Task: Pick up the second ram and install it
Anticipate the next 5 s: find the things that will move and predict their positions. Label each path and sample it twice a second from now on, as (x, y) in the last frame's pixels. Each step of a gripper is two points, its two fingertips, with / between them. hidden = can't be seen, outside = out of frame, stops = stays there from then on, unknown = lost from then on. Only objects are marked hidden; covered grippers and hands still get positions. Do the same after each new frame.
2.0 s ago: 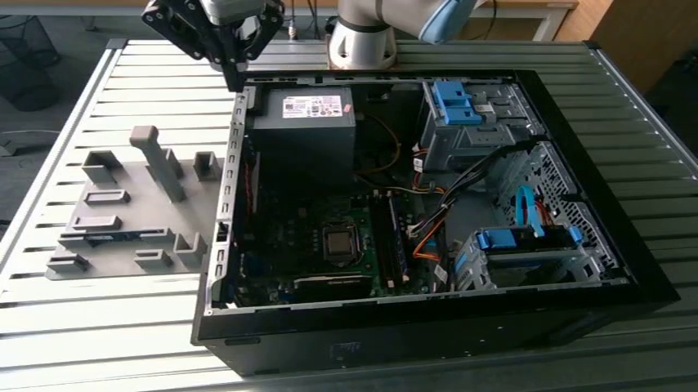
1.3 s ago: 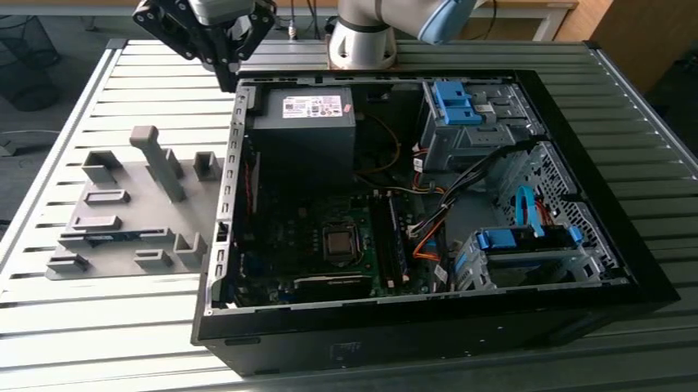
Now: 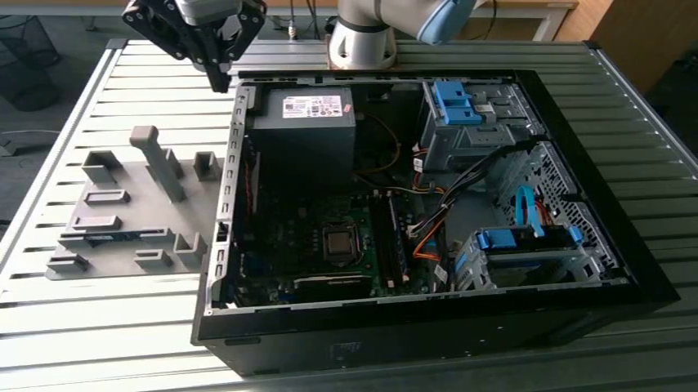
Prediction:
gripper: (221, 100)/(220, 100) (218, 101)/(217, 101) (214, 101)/(214, 101) (211, 101)/(211, 101) (208, 101)/(207, 101) (205, 101)/(204, 101) (201, 101)/(201, 101) (198, 101)/(198, 101) (195, 102)/(194, 102) (192, 102)/(191, 102) (188, 102)/(188, 102)

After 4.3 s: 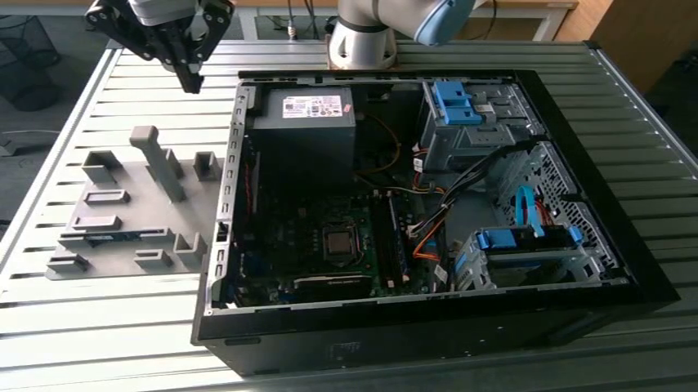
gripper: (193, 102)/(192, 102) (190, 102)/(189, 102) (186, 102)/(186, 102) (180, 102)/(180, 102) (177, 102)/(176, 102) (174, 102)/(173, 102) (170, 103)/(170, 103) (167, 103)/(166, 103) (165, 104)/(164, 104) stops

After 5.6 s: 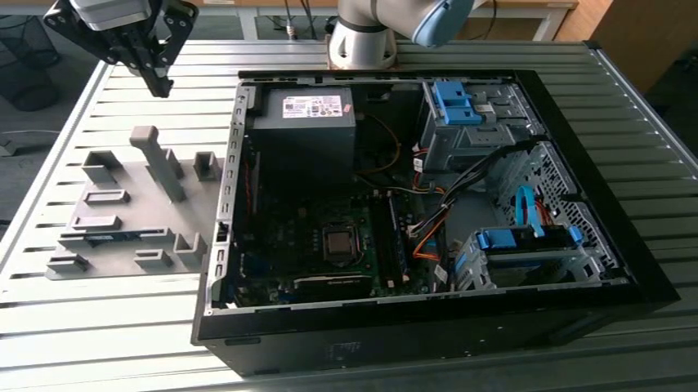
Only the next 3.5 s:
gripper: (162, 106)/(162, 106) (162, 106)/(161, 106) (158, 107)/(157, 107) (151, 107)/(150, 107) (139, 107)/(139, 107) (136, 108)/(135, 108) (131, 108)/(130, 108) (119, 109)/(118, 109)

